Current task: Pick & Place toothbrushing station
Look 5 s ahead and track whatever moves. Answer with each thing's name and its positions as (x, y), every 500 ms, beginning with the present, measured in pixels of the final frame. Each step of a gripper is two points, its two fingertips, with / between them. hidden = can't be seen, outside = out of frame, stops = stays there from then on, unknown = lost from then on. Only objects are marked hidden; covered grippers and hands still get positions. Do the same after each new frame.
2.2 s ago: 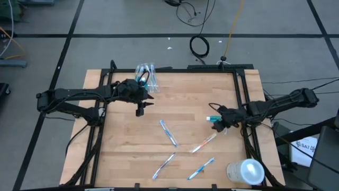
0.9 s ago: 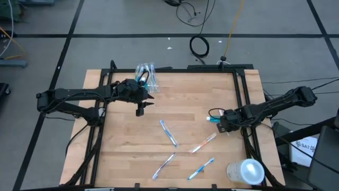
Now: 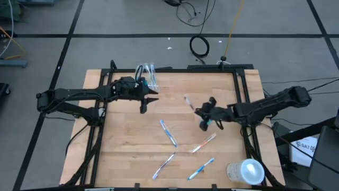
purple and white toothbrush: (193, 107) (176, 105) (167, 107) (167, 107) (167, 105) (168, 102) (168, 100) (168, 97) (167, 95) (166, 89) (163, 82)
robot's left gripper: (158, 94)/(159, 99) (157, 95)/(159, 99) (160, 101)/(162, 104) (164, 105)/(166, 107) (165, 100)/(166, 103) (165, 103)/(166, 106) (164, 103)/(165, 106) (164, 102)/(164, 103) (163, 101)/(164, 101) (162, 95)/(162, 95) (159, 87)/(159, 88)
robot's right gripper: (195, 112)/(195, 112) (180, 99)/(180, 99) (171, 97)/(171, 97) (171, 98)/(171, 98) (171, 96)/(171, 96) (172, 92)/(172, 92) (172, 92)/(172, 92) (172, 93)/(172, 93) (170, 95)/(170, 94) (169, 95)/(169, 94) (174, 88)/(176, 85)

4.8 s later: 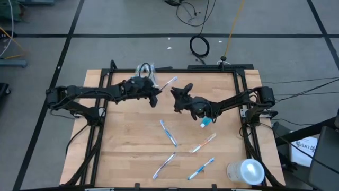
purple and white toothbrush: (165, 86) (165, 83) (174, 90) (179, 96) (179, 96) (179, 96) (177, 95) (174, 94) (171, 93) (164, 87) (158, 82)
robot's left gripper: (162, 91)/(162, 91) (158, 85)/(158, 85) (172, 92)/(172, 93) (176, 98)/(176, 99) (175, 100)/(175, 101) (174, 97)/(175, 99) (174, 96)/(175, 100) (165, 91)/(168, 97) (143, 88)/(146, 94) (139, 89)/(142, 95) (140, 90)/(143, 96)
robot's right gripper: (170, 91)/(171, 88) (180, 89)/(182, 86) (178, 100)/(179, 95) (179, 98)/(180, 91) (180, 96)/(181, 90) (181, 91)/(181, 91) (180, 92)/(180, 92) (181, 90)/(181, 89) (170, 89)/(170, 89) (154, 78)/(154, 78) (157, 75)/(157, 75)

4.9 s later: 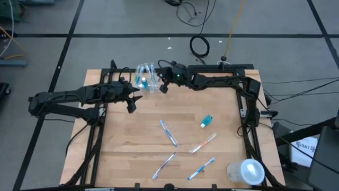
robot's left gripper: (140, 90)/(143, 96) (140, 90)/(143, 96) (141, 89)/(144, 95) (142, 87)/(145, 93) (144, 84)/(147, 91) (144, 83)/(147, 90) (145, 89)/(147, 96) (146, 105)/(147, 111) (147, 116)/(147, 122) (147, 116)/(148, 122) (149, 109)/(150, 115)
robot's right gripper: (157, 74)/(157, 74) (157, 77)/(158, 74) (155, 77)/(158, 71) (158, 78)/(158, 77) (158, 80)/(158, 79) (157, 81)/(159, 77) (166, 84)/(169, 79) (177, 102)/(179, 96) (171, 115)/(173, 111) (167, 122)/(169, 118) (166, 125)/(168, 120)

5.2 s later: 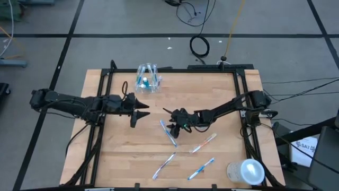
blue and white toothbrush: (169, 133) (169, 129) (168, 120) (168, 111) (169, 110) (169, 110) (169, 109) (169, 110) (169, 110) (161, 102) (139, 83)
robot's left gripper: (149, 107)/(150, 113) (150, 101)/(151, 107) (150, 99)/(151, 105) (150, 99)/(151, 105) (153, 99)/(154, 106) (166, 105)/(167, 111) (167, 103)/(167, 110) (167, 105)/(167, 109) (167, 107)/(167, 108) (162, 101)/(162, 101) (135, 79)/(136, 80)
robot's right gripper: (166, 126)/(169, 121) (164, 129)/(167, 124) (165, 128)/(165, 127) (163, 112)/(163, 112) (166, 106)/(166, 106) (166, 105)/(166, 105) (166, 105)/(166, 105) (166, 105)/(166, 105) (166, 107)/(166, 106) (167, 106)/(168, 103) (168, 107)/(168, 103)

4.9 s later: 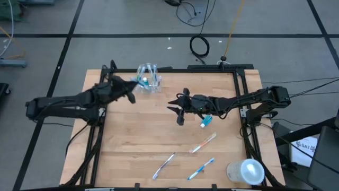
blue and white toothbrush: (140, 83) (131, 79) (135, 81) stops
robot's left gripper: (140, 82)/(140, 82) (129, 76)/(129, 76) (134, 81)/(135, 81) (135, 80)/(136, 81) (135, 80)/(136, 81) (135, 80)/(137, 81) (132, 78)/(136, 80) (131, 77)/(136, 80) (141, 88)/(144, 92) (143, 92)/(146, 97) (143, 93)/(146, 98)
robot's right gripper: (167, 107)/(168, 103) (167, 107)/(168, 103) (167, 107)/(168, 103) (167, 107)/(168, 103) (167, 107)/(168, 103) (167, 107)/(168, 103) (168, 107)/(168, 103) (168, 107)/(168, 103) (168, 117)/(167, 113) (174, 137)/(174, 132) (205, 141)/(208, 139)

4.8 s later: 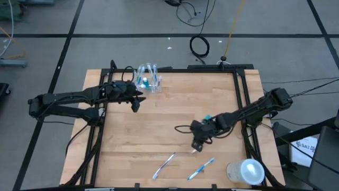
orange and white toothbrush: (204, 143) (204, 143) (202, 142) (201, 142) (201, 143) (201, 143) (201, 142) (201, 143) (194, 126) (183, 96) (165, 86)
robot's left gripper: (143, 93)/(146, 98) (143, 93)/(146, 98) (143, 93)/(146, 97) (144, 91)/(147, 96) (144, 91)/(147, 96) (145, 90)/(148, 95) (145, 90)/(148, 95) (145, 90)/(148, 95) (145, 90)/(148, 95) (147, 88)/(149, 93) (145, 81)/(147, 87)
robot's right gripper: (192, 142)/(194, 138) (210, 137)/(214, 135) (210, 139)/(214, 137) (205, 130)/(208, 128) (202, 135)/(205, 135) (205, 137)/(208, 136) (205, 135)/(208, 134) (202, 133)/(203, 133) (191, 131)/(191, 131) (180, 95)/(180, 95) (167, 84)/(167, 84)

